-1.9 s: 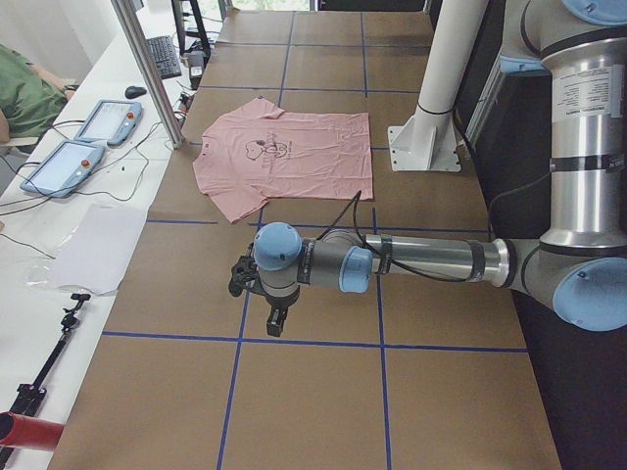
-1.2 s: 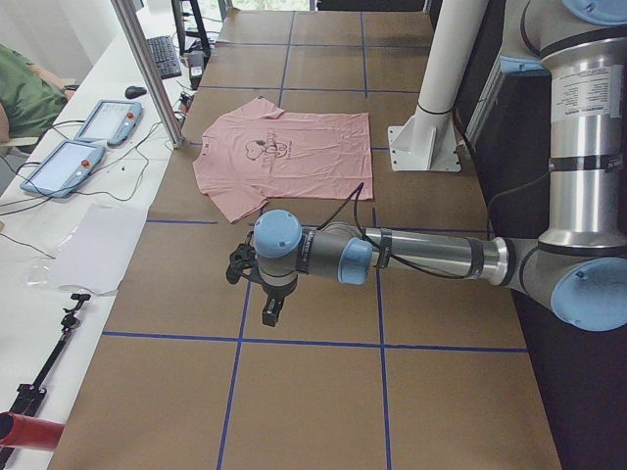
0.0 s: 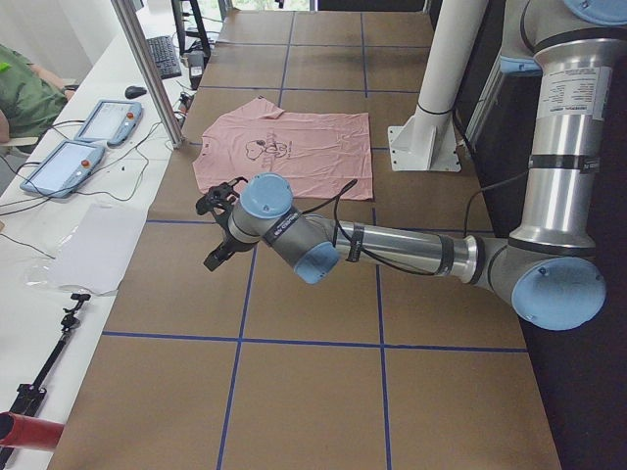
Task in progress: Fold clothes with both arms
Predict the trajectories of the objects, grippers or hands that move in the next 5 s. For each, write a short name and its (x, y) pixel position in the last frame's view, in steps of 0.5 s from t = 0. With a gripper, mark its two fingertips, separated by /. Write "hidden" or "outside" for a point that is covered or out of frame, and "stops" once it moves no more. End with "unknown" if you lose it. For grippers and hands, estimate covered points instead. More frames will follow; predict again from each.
robot's right gripper: (281, 11)/(277, 5) (269, 39)/(267, 32) (264, 75)/(264, 66) (258, 90)/(259, 82) (260, 98)/(261, 90) (260, 101)/(262, 93) (259, 102)/(261, 94) (260, 102)/(261, 95) (260, 102)/(262, 96) (260, 101)/(261, 98) (255, 101)/(255, 101)

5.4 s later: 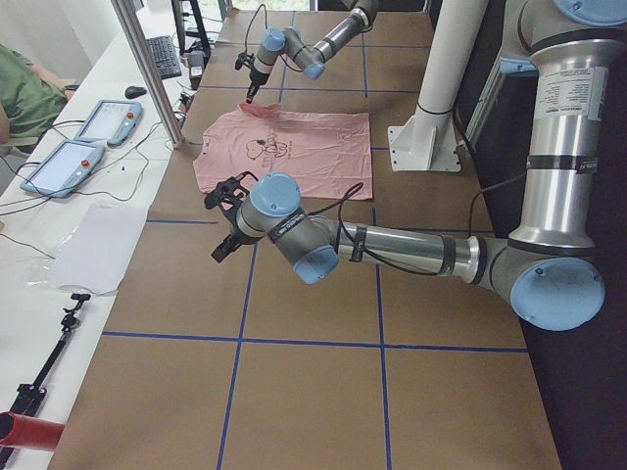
robot's left gripper: (221, 255)/(246, 232) (221, 255)/(246, 232) (221, 255)/(246, 232) (223, 237)/(243, 214) (222, 218)/(230, 202) (219, 217)/(225, 204) (226, 220)/(231, 208) (229, 220)/(232, 211) (230, 223)/(233, 214) (230, 222)/(232, 216) (233, 209)/(233, 209)
robot's right gripper: (249, 104)/(249, 103) (250, 117)/(250, 117) (249, 123)/(252, 118) (242, 100)/(243, 87) (249, 55)/(246, 46) (257, 46)/(253, 37) stops

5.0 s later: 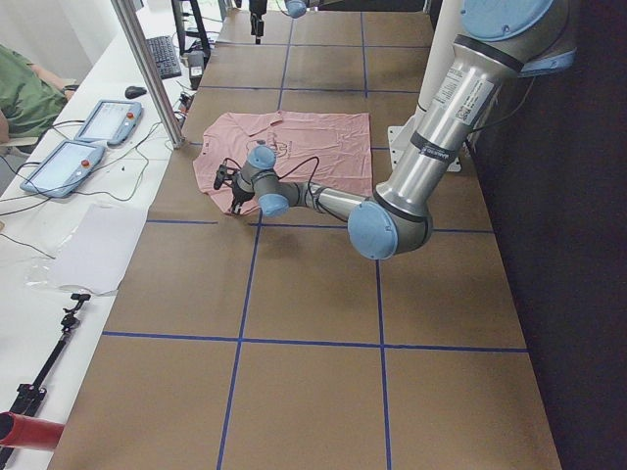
robot's left gripper: (233, 212)/(233, 211) (233, 177)/(233, 177) (245, 158)/(245, 157) (248, 160)/(251, 149) (262, 155)/(268, 136) (308, 152)/(312, 131) (347, 168)/(347, 151) (365, 191)/(364, 177) (366, 200)/(365, 188) (368, 201)/(367, 191) (370, 199)/(369, 194)
robot's right gripper: (258, 46)/(254, 38) (258, 46)/(254, 38) (258, 46)/(254, 38) (258, 48)/(255, 39) (273, 63)/(272, 55) (319, 84)/(320, 77) (351, 104)/(353, 97) (358, 108)/(360, 100) stops

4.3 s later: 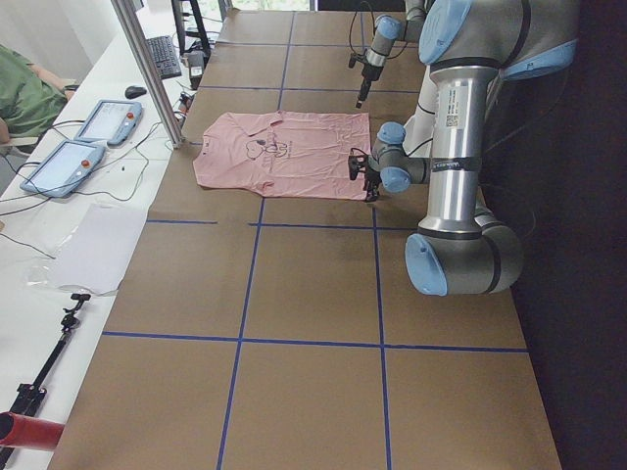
pink t-shirt: (283, 155) (283, 155) (283, 155) (283, 155) (283, 155) (283, 155) (283, 154) (282, 152) (302, 149) (311, 149) (304, 152)
robot's left gripper: (367, 201)/(366, 190) (369, 201)/(368, 191) (369, 196)/(369, 196) (369, 194)/(369, 194) (369, 193)/(369, 192) (369, 192)/(369, 192) (369, 192)/(369, 192) (370, 186)/(370, 186) (390, 140)/(390, 139) (381, 124)/(381, 123) (322, 141)/(322, 141)
robot's right gripper: (358, 108)/(360, 100) (358, 108)/(360, 100) (358, 108)/(360, 100) (363, 113)/(365, 106) (366, 116)/(370, 111) (365, 118)/(368, 112) (365, 118)/(366, 115) (362, 110)/(362, 110) (374, 72)/(374, 72) (370, 59)/(371, 59) (322, 75)/(322, 75)

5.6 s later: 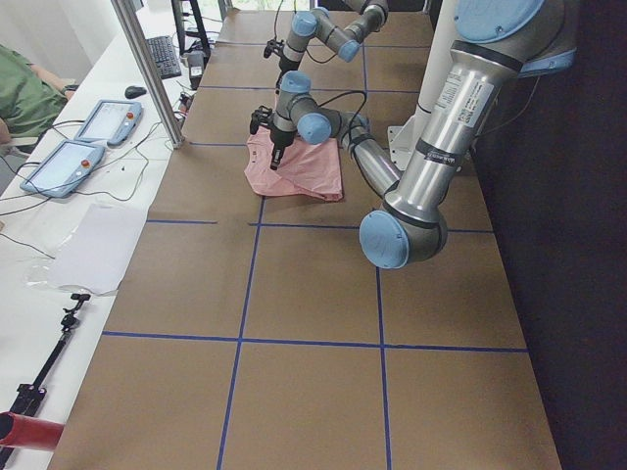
pink t-shirt: (295, 156) (294, 157) (293, 159) (293, 160) (293, 160) (292, 160) (292, 160) (287, 163) (282, 167) (276, 172) (263, 178)
robot's left gripper: (273, 170)/(273, 169) (259, 190)/(259, 190) (261, 195)/(262, 193) (265, 189)/(273, 174) (298, 198)/(300, 177) (321, 199)/(321, 186) (331, 200)/(331, 189) (334, 196)/(334, 195) (322, 201)/(322, 201) (269, 217)/(269, 217) (208, 222)/(208, 222)
robot's right gripper: (278, 95)/(278, 95) (267, 108)/(267, 108) (267, 111)/(267, 110) (266, 110)/(269, 100) (273, 98)/(273, 86) stops

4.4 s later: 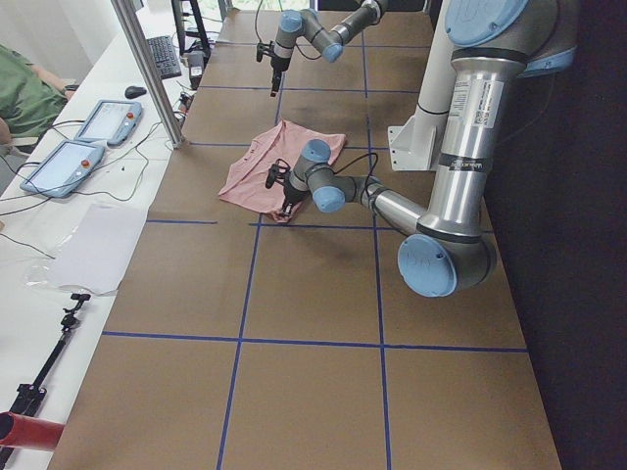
pink t-shirt: (278, 170) (265, 177) (252, 184) (250, 185) (250, 185) (250, 185) (250, 185) (251, 184) (259, 177) (273, 163) (281, 157)
robot's left gripper: (282, 215)/(282, 215) (216, 219)/(216, 219) (194, 233)/(198, 227) (193, 230)/(205, 215) (194, 230)/(206, 214) stops
robot's right gripper: (273, 97)/(274, 85) (273, 97)/(274, 85) (271, 97)/(273, 84) (259, 117)/(264, 107) (256, 143)/(262, 135) (262, 149)/(267, 140) (268, 152)/(271, 144) (269, 150)/(271, 147) (270, 145)/(271, 144) (288, 129)/(288, 129) (311, 125)/(312, 125)

